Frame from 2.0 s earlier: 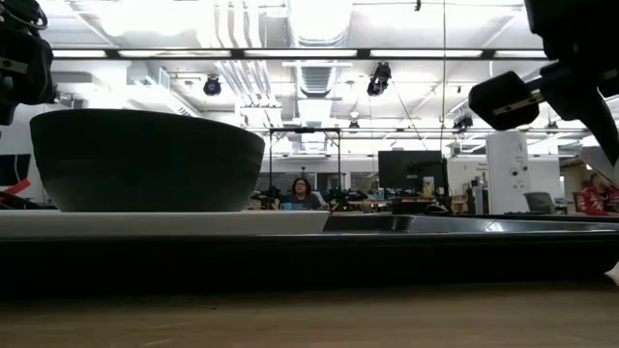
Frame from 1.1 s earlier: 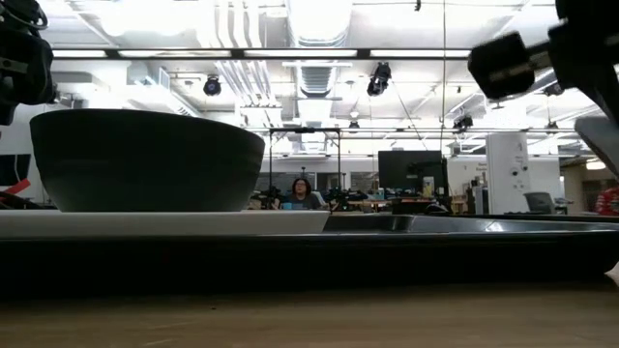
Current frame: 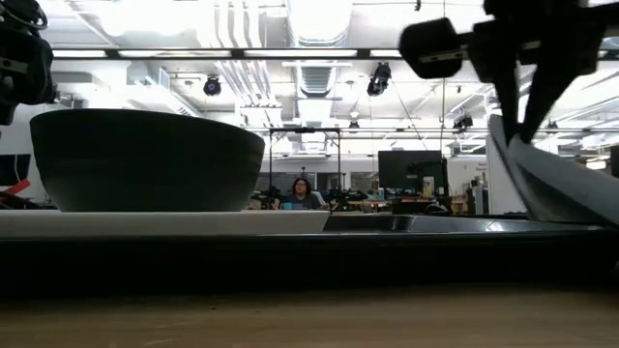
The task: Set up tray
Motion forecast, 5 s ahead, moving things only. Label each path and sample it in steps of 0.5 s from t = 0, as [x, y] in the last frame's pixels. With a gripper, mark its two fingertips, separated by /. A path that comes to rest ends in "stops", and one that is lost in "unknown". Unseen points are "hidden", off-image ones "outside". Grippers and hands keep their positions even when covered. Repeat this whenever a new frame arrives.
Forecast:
gray cloth napkin: [566, 191] [517, 205] [457, 218] [451, 221] stops
robot's right gripper: [518, 152]/[517, 152] [409, 179]/[409, 179] [352, 198]/[352, 198] [348, 204]/[347, 203] [328, 173]/[305, 161] [277, 29]/[258, 38] [335, 41]/[312, 50] [386, 39]/[357, 48] [372, 29]/[346, 41] outside [309, 19]/[302, 28]

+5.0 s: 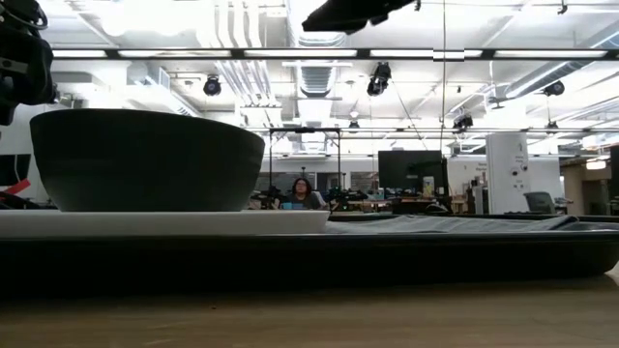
robot's right gripper: [309, 19]/[302, 28] [312, 73]/[309, 76] [302, 162]/[303, 155] [314, 158]/[322, 159] [321, 167]/[331, 169] [316, 210]/[327, 209] [311, 212]/[321, 210] [319, 216]/[328, 216] [321, 218]/[330, 219] [328, 222]/[336, 223] [353, 228]/[359, 226]

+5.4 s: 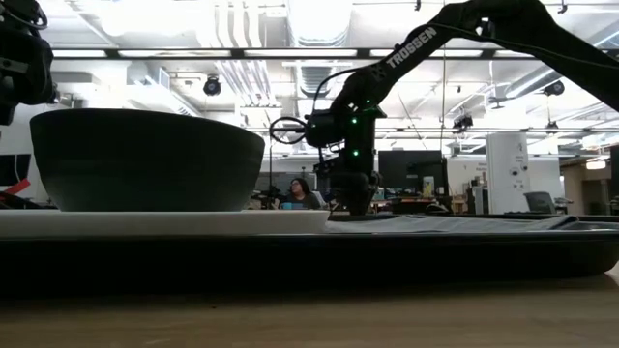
spoon with teal handle: hidden hidden [393, 198] [427, 188] [422, 183] [397, 180] [379, 193] [384, 207] [391, 222] stops
robot's right gripper: [358, 227]/[358, 227] [366, 218]/[367, 217] [382, 204]/[383, 204] [424, 193]/[425, 192] [417, 186]/[420, 186] [373, 188]/[377, 188] [349, 199]/[354, 199] [367, 211]/[372, 211] [363, 216]/[378, 214] [355, 214]/[380, 211] [360, 190]/[377, 188]

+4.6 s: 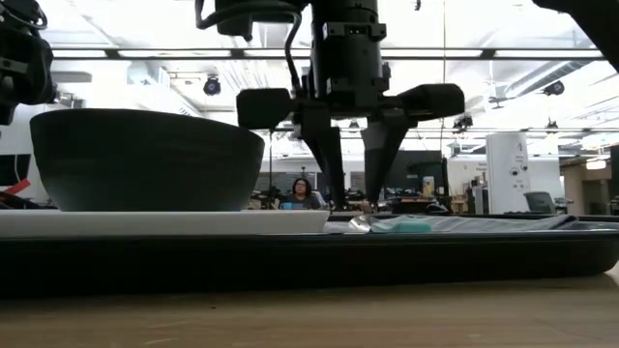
robot's right gripper: [348, 208]/[374, 205] [358, 183]/[373, 181] [335, 164]/[350, 161] [318, 172]/[333, 170] [310, 175]/[323, 174] [307, 194]/[318, 194] [311, 221]/[320, 219] [309, 219]/[317, 219] [319, 219]/[326, 220] [323, 215]/[331, 217] [323, 200]/[331, 203]

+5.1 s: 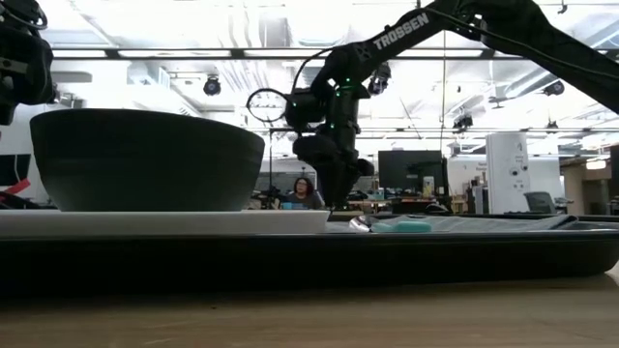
white plastic knife: hidden hidden hidden hidden hidden [244, 91] [270, 40] [268, 40] [265, 48] stops
robot's right gripper: [328, 205]/[336, 207] [332, 230]/[339, 231] [325, 241]/[331, 241] [329, 240]/[330, 240] [292, 217]/[293, 217] [232, 73]/[233, 74] [260, 57]/[260, 59] [259, 60]/[259, 62] [256, 71]/[256, 73] stops

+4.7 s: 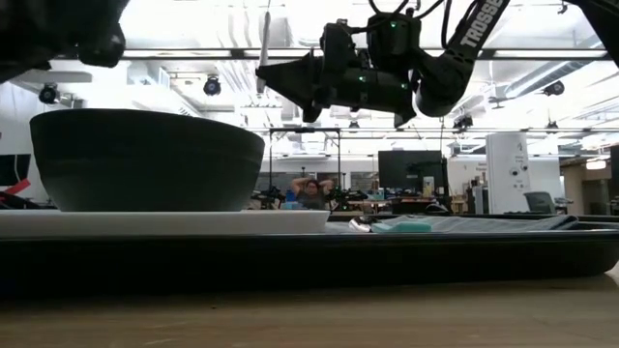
white plastic knife: [264, 52] [262, 46] [261, 43] [261, 44] [260, 43] [260, 42] [259, 41] [256, 44] [251, 50] [260, 33] [272, 32]
robot's left gripper: [128, 5]/[117, 1] outside [242, 30]/[246, 30] [254, 36]/[257, 34] [248, 33]/[251, 28] [258, 24]/[261, 17] [269, 32]/[273, 27] [270, 28]/[270, 28] [265, 29]/[265, 29] [263, 22]/[263, 22] [277, 33]/[277, 33]
robot's right gripper: [255, 74]/[255, 76] [253, 66]/[253, 68] [252, 67]/[252, 70] [252, 68]/[251, 71] [251, 66]/[250, 69] [250, 64]/[250, 68] [249, 64]/[249, 67] [249, 64]/[249, 68] [256, 64]/[255, 72] [284, 78]/[298, 71] [298, 78]/[311, 61]

